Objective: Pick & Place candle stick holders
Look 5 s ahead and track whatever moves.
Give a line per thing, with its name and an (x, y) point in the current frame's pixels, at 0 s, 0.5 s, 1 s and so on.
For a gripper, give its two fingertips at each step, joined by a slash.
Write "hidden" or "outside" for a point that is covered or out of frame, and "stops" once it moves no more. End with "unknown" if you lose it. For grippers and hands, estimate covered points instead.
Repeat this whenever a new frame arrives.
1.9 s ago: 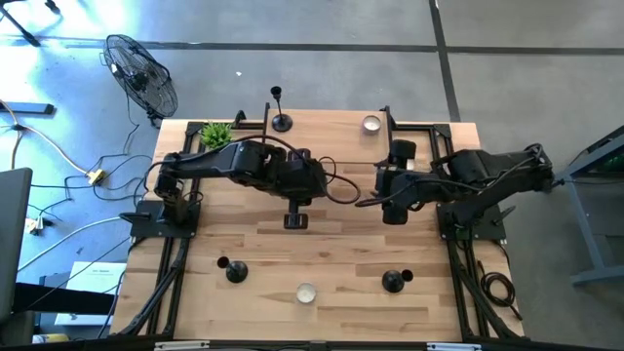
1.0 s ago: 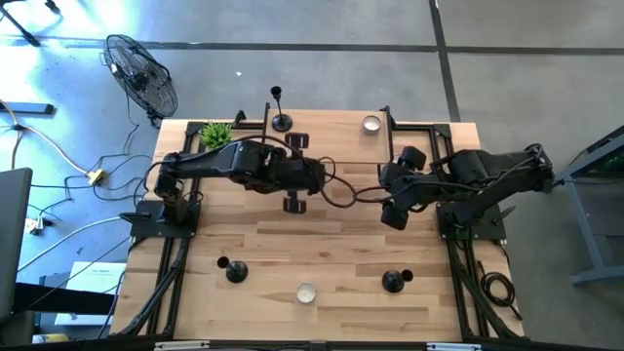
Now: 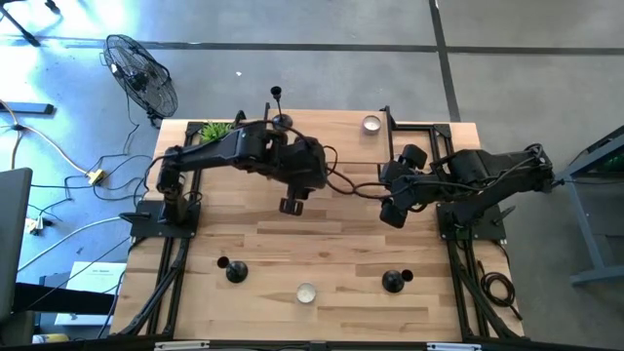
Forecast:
robot's left gripper: (316, 176)/(314, 189) (305, 176)/(301, 197) stops
robot's right gripper: (375, 196)/(384, 174) (379, 199)/(387, 177) (398, 232)/(406, 211) (399, 241)/(415, 228) (398, 264)/(414, 255) (401, 269)/(418, 261) (402, 273)/(419, 265) (400, 278)/(417, 269) stops

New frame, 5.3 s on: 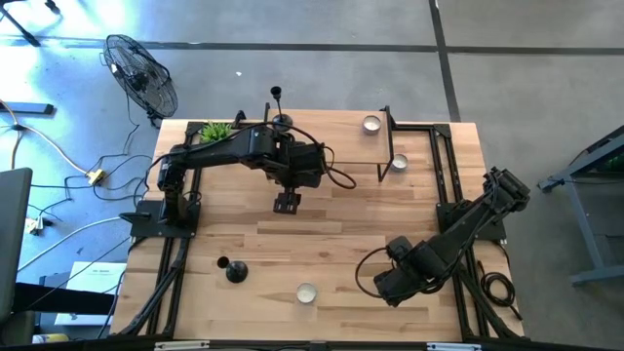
black candlestick holder: hidden hidden hidden hidden hidden (370, 227) (362, 209) (357, 203) (353, 197) (350, 193) (349, 192)
robot's left gripper: (302, 176)/(299, 197) (302, 177)/(299, 198) (302, 180)/(299, 201) (302, 180)/(300, 201) (303, 180)/(303, 201) (317, 198)/(315, 218) (343, 200)/(339, 220) (355, 192)/(350, 213) (356, 189)/(352, 210) (353, 185)/(350, 203) (350, 195)/(350, 195)
robot's right gripper: (401, 279)/(413, 273) (401, 276)/(409, 272) (401, 273)/(409, 268) (401, 261)/(409, 255) (392, 246)/(398, 238) (381, 218)/(385, 210) (377, 207)/(380, 198) (369, 196)/(372, 186) (361, 198)/(364, 188) stops

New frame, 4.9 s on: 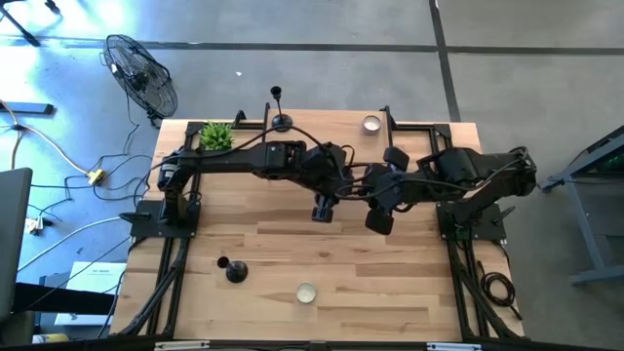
black candlestick holder: (349, 192) (349, 192) (349, 191) (347, 182) (339, 152) (328, 119) (322, 94) (324, 83) (321, 90) (312, 93) (303, 97)
robot's left gripper: (351, 193)/(350, 197) (349, 194)/(348, 195) (346, 195)/(346, 196) (344, 189)/(344, 189) (343, 155)/(343, 156) (329, 116)/(329, 117) (328, 86)/(328, 86) (334, 82)/(334, 82) (330, 85)/(330, 85) (327, 93)/(327, 93) (323, 100)/(323, 100)
robot's right gripper: (361, 198)/(364, 187) (360, 198)/(365, 182) (361, 200)/(368, 178) (379, 197)/(387, 175) (386, 194)/(395, 171) (391, 200)/(399, 177) (396, 213)/(402, 189) (396, 208)/(403, 182) (395, 198)/(403, 172) stops

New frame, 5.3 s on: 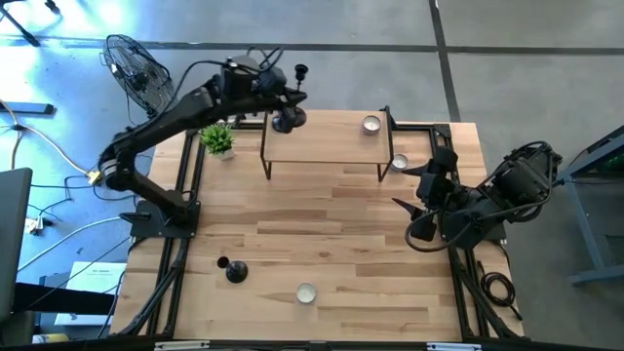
black candlestick holder: (297, 98) (281, 106) (264, 113) (260, 117) (273, 116) (279, 119) (285, 122) (293, 125) (294, 127) stops
robot's left gripper: (305, 94)/(305, 95) (263, 83)/(263, 83) (245, 97)/(245, 98) (273, 111)/(274, 112) (281, 107)/(281, 107) (291, 116)/(291, 117) (294, 119)/(295, 120) (301, 122)/(301, 122) (302, 124)/(302, 124) (303, 126)/(303, 126) (305, 130)/(305, 130)
robot's right gripper: (394, 197)/(402, 172) (394, 197)/(402, 172) (394, 195)/(402, 170) (394, 193)/(402, 168) (394, 195)/(402, 170) (394, 193)/(402, 168) (391, 187)/(399, 161) (382, 182)/(389, 157) stops

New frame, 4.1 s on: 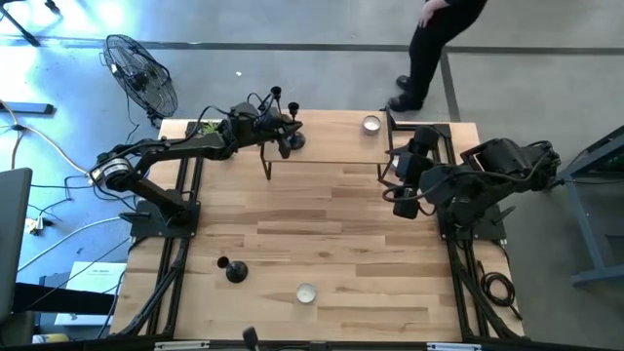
robot's left gripper: (302, 125)/(302, 125) (303, 126)/(303, 126) (304, 128)/(304, 128) (302, 124)/(304, 128) (302, 125)/(305, 132) (301, 123)/(306, 134) (300, 121)/(306, 133) (291, 125)/(297, 138) (279, 132)/(282, 146) (270, 141)/(269, 152) (269, 142)/(269, 152)
robot's right gripper: (379, 179)/(386, 153) (378, 180)/(385, 154) (378, 181)/(385, 155) (377, 180)/(384, 155) (377, 180)/(384, 155) (377, 182)/(383, 156) (377, 182)/(383, 156) (377, 182)/(383, 156) (378, 183)/(383, 157) (385, 183)/(389, 157) (419, 153)/(428, 129)

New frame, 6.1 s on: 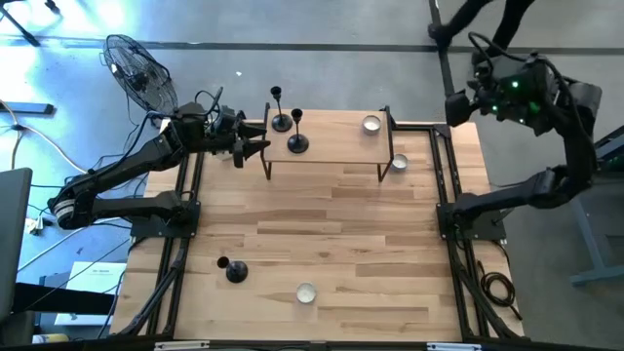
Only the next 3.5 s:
robot's right gripper: (444, 95)/(464, 84) (426, 142)/(444, 135) (419, 149)/(435, 144) (408, 153)/(424, 151) (406, 156)/(422, 156) stops

